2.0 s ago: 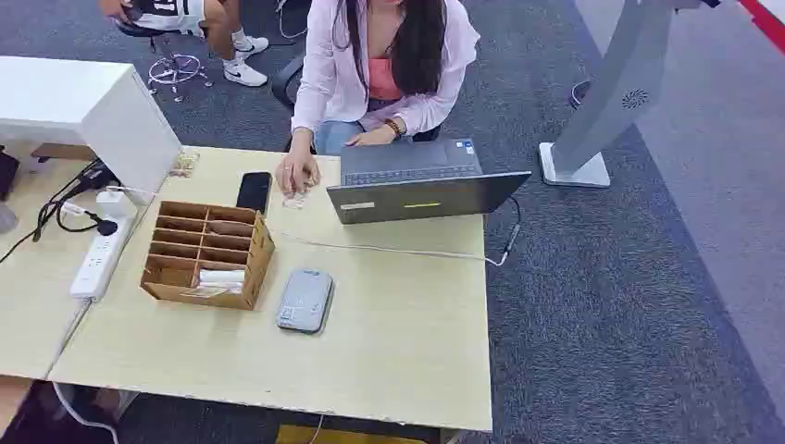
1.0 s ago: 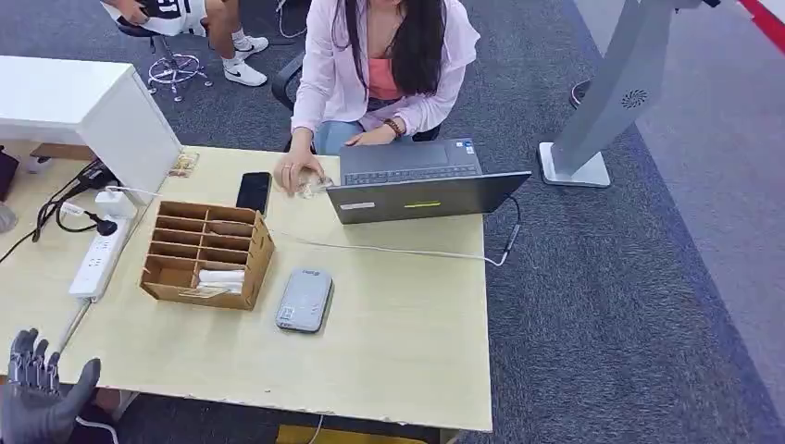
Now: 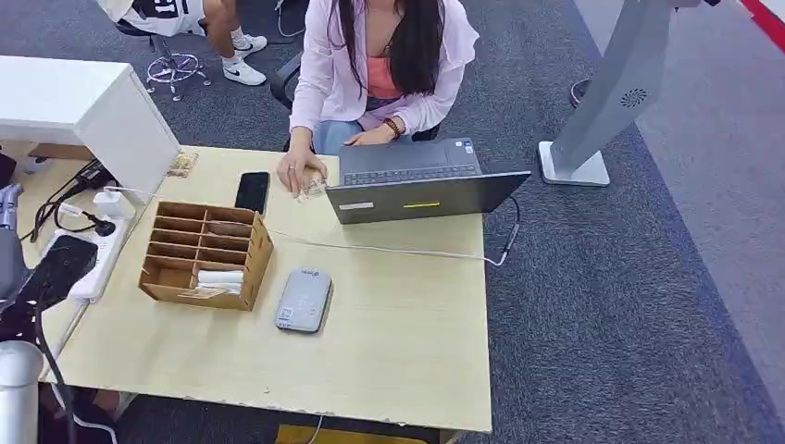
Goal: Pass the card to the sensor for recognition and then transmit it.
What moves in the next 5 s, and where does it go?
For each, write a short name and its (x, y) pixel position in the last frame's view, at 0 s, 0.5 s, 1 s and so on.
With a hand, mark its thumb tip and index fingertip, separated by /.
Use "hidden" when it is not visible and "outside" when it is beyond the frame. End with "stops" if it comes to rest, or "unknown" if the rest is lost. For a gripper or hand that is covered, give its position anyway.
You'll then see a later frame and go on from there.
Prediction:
patterned card: (313, 188) (314, 182) (297, 177) (236, 180) (175, 183) (176, 191) (217, 202) (257, 221) (297, 245) (301, 264) (294, 281)
left robot hand: (71, 247)/(16, 186) (76, 218)/(23, 139) (134, 185)/(108, 108) (134, 189)/(118, 125) (135, 192)/(128, 143) (158, 197)/(158, 161) (196, 202)/(201, 179) (238, 218)/(244, 201) (282, 243)/(288, 225) (289, 262)/(294, 244) (286, 281)/(291, 261)
woman's left hand (as seen in image): (325, 179)/(302, 193) (329, 171)/(303, 189) (304, 168)/(296, 188) (248, 170)/(241, 177) (192, 171)/(186, 165) (210, 165)/(204, 160) (278, 155)/(271, 159) (306, 157)/(298, 164) (308, 166)/(299, 173) stops

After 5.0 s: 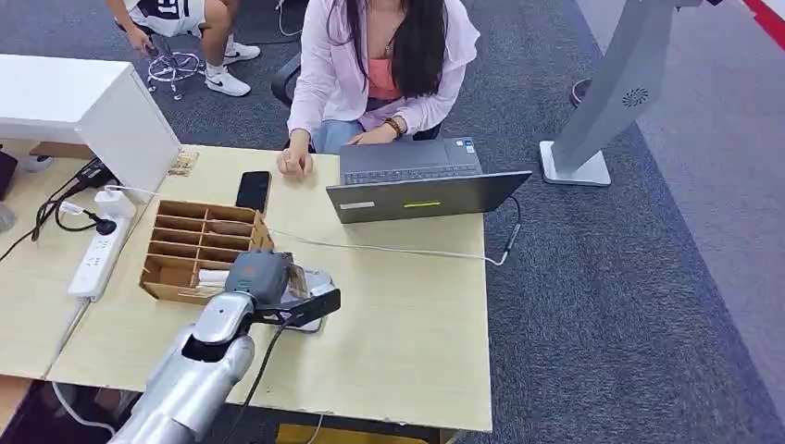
patterned card: (294, 281) (294, 261) (205, 148) (235, 148) (277, 164) (284, 170) stops
left robot hand: (286, 281)/(291, 261) (282, 260)/(286, 242) (185, 147)/(188, 129) (187, 157)/(173, 96) (197, 220)/(173, 144) (198, 300)/(174, 229) (166, 308)/(142, 235) (178, 303)/(157, 231) (184, 307)/(163, 235) (192, 308)/(173, 237) (200, 309)/(183, 239)
woman's left hand (as seen in image): (308, 168)/(299, 175) (308, 168)/(299, 175) (237, 180)/(222, 169) (244, 158)/(230, 157) (289, 161)/(279, 170) (312, 175)/(300, 189) stops

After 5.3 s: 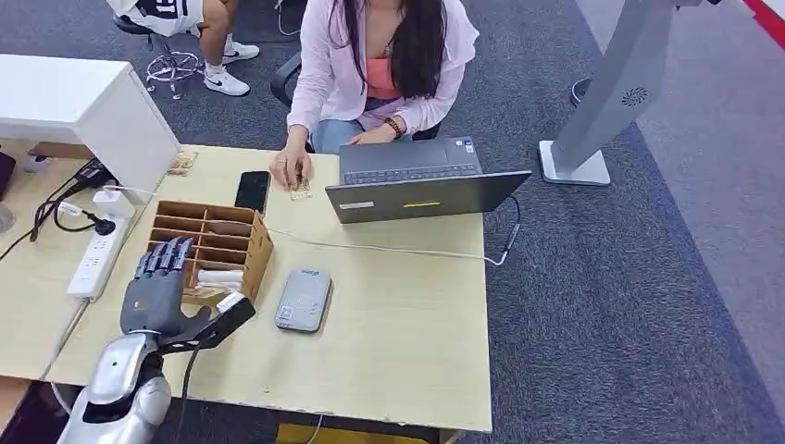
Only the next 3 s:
patterned card: (282, 168) (282, 168) (282, 168) (290, 177) (298, 185) stops
tan printed card: (204, 292) (207, 289) (196, 277) (170, 186) (143, 96) (233, 150) (291, 188)
left robot hand: (205, 310)/(189, 240) (196, 291)/(198, 276) (183, 276)/(184, 258) (158, 185)/(156, 164) (133, 94)/(129, 70) (152, 163)/(122, 88) outside
woman's left hand (as seen in image): (307, 178)/(294, 188) (307, 178)/(294, 188) (305, 178)/(294, 188) (224, 126)/(216, 143) (142, 74)/(137, 98) (235, 142)/(224, 151) (294, 176)/(280, 186)

